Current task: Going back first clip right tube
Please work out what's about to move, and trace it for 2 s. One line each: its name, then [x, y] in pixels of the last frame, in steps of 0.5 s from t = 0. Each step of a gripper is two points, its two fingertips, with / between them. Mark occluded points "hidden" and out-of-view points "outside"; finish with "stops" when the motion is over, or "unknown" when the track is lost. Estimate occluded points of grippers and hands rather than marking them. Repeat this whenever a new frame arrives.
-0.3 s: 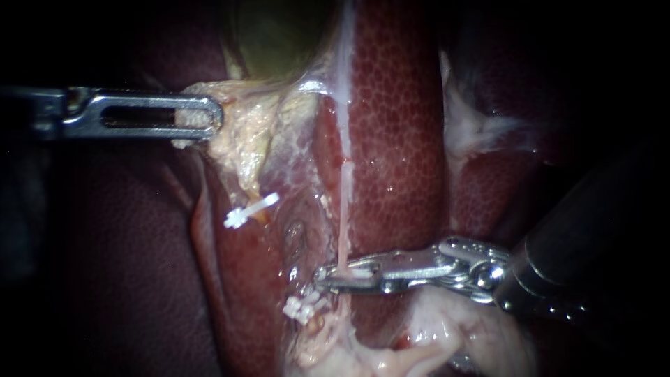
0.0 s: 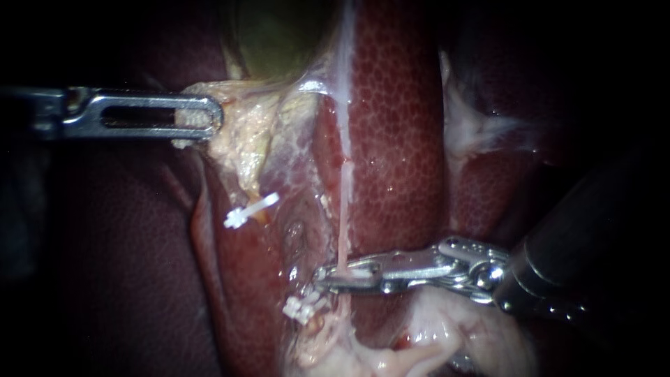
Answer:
left gripper: [222, 115]/[218, 121] [222, 115]/[218, 121] [228, 117]/[223, 123] [233, 118]/[229, 125] [237, 119]/[232, 126]
right gripper: [317, 273]/[316, 285] [323, 266]/[315, 304] [361, 235]/[357, 283] [398, 204]/[398, 263] [420, 185]/[423, 250]

